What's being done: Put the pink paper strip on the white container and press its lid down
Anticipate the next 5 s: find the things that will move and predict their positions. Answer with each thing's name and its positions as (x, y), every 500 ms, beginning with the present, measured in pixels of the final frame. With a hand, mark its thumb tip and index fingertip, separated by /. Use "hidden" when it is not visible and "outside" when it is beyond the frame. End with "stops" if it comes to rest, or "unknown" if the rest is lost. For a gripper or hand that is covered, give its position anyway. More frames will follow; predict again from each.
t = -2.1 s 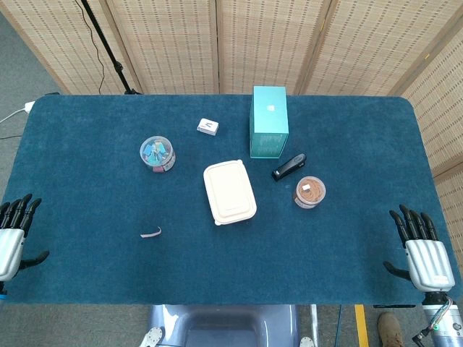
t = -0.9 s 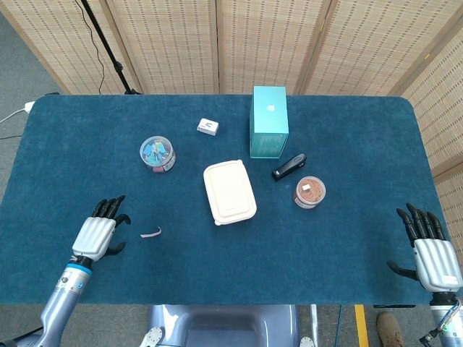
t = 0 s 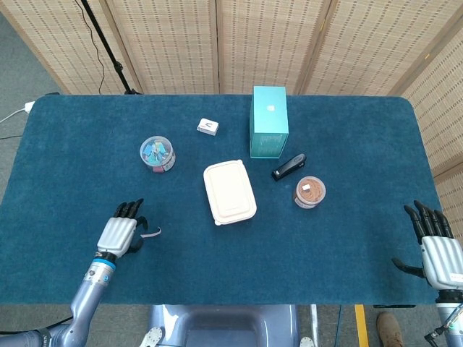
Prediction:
pink paper strip: (151, 234) (151, 234) (151, 235) (153, 227) (175, 207) (211, 183) (226, 185) hidden hidden hidden (225, 182)
left robot hand: (142, 239)/(146, 229) (146, 238)/(149, 233) (146, 237)/(148, 232) (147, 227)/(149, 224) (171, 205)/(174, 200) (208, 179)/(213, 171) (224, 181)/(230, 175) (230, 183)/(238, 179) (228, 180)/(236, 176) (226, 181)/(237, 173) (214, 186)/(238, 160)
right robot hand: (393, 259)/(404, 206) (393, 258)/(405, 206) (394, 258)/(406, 206) (394, 258)/(407, 205) (396, 257)/(410, 205) (399, 255)/(415, 203) (401, 253)/(418, 201) stops

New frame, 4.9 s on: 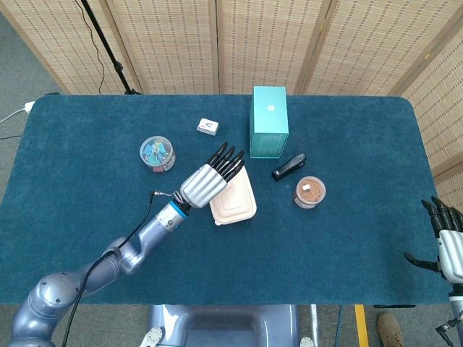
left robot hand: (220, 184)/(243, 162) (190, 192)/(216, 155) (109, 206)/(113, 153) (74, 224)/(62, 167) (68, 225)/(54, 168) stops
right robot hand: (404, 253)/(422, 200) (400, 255)/(415, 202) (376, 252)/(378, 199) (314, 245)/(297, 196) (268, 209)/(254, 184) (242, 181)/(239, 164) (230, 177)/(229, 161) (226, 180)/(225, 164) (228, 184)/(225, 168) (227, 186)/(225, 170) (231, 186)/(229, 169)

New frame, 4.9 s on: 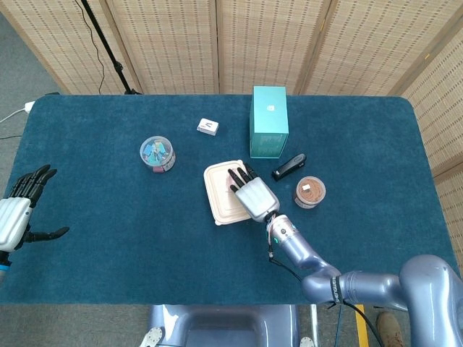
right robot hand: (231, 186)/(229, 169) (233, 188)/(229, 171) (232, 185)/(228, 168) (226, 187)/(222, 168) (224, 187)/(221, 168) (224, 187)/(219, 168) (220, 188)/(216, 170) (220, 186)/(217, 167) (223, 185)/(219, 166) (219, 187)/(215, 168) (225, 184)/(220, 165)

